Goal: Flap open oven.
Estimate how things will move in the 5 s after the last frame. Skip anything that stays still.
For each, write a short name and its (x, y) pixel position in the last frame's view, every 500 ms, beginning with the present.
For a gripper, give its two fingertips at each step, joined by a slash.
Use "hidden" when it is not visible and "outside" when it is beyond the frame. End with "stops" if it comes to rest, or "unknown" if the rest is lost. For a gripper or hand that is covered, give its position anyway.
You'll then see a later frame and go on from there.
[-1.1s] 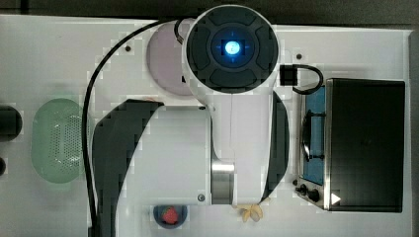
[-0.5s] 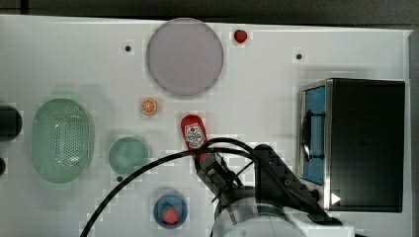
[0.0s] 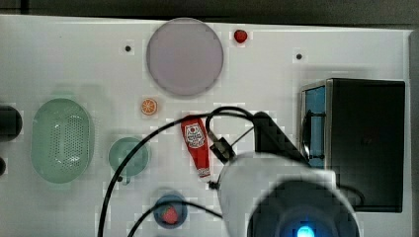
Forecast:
blue oven door with black handle: (314, 134) (314, 134) (314, 134) (314, 134) (314, 134) (314, 134) (313, 134) (303, 134) (290, 134) (282, 133) (278, 133)
gripper: (243, 176)/(232, 162) (258, 171)/(249, 160) (303, 153)/(291, 147) (327, 139)/(315, 136) (336, 148)/(324, 147) (327, 143)/(316, 142) (322, 139)/(310, 139) (308, 136)/(297, 136) (283, 135)/(273, 136) (263, 137)/(254, 138) (256, 140)/(248, 140)

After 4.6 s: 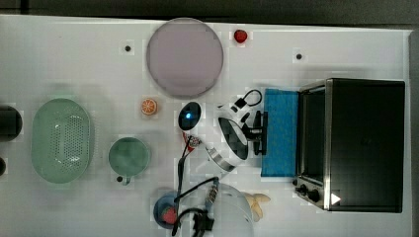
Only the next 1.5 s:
gripper: (259, 138)/(251, 139) (255, 138)/(247, 138) (238, 133)/(229, 130) (229, 109)/(220, 102)

